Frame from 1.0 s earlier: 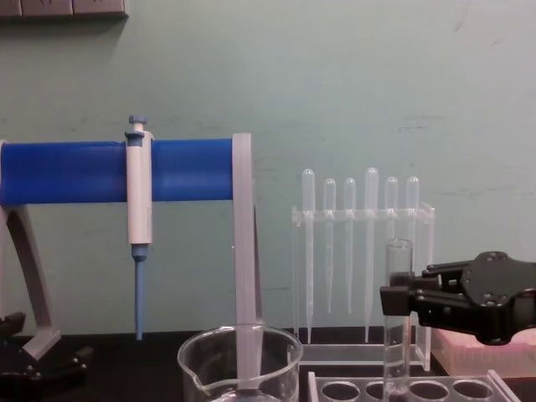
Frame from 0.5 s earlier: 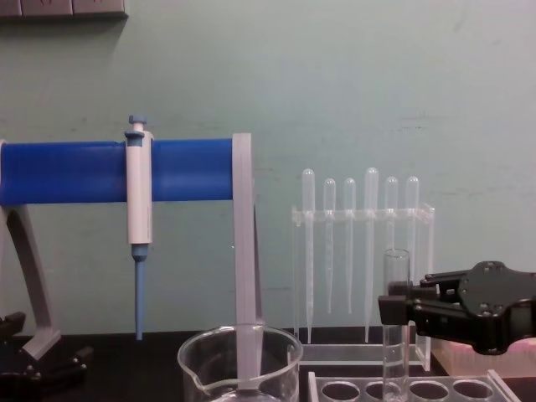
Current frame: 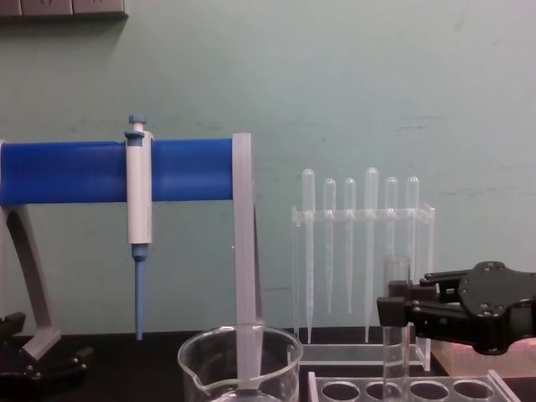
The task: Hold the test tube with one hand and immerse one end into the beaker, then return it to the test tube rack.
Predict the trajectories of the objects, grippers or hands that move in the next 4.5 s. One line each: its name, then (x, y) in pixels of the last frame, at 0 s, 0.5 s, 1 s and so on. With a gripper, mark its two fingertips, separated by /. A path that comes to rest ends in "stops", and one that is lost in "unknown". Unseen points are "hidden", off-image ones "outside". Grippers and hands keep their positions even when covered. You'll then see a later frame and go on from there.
glass test tube: (396, 339) (393, 350) (389, 361) stops
robot's right gripper: (386, 312)/(392, 298) (377, 314)/(393, 279) (382, 199)/(417, 166) (497, 182)/outside outside outside stops

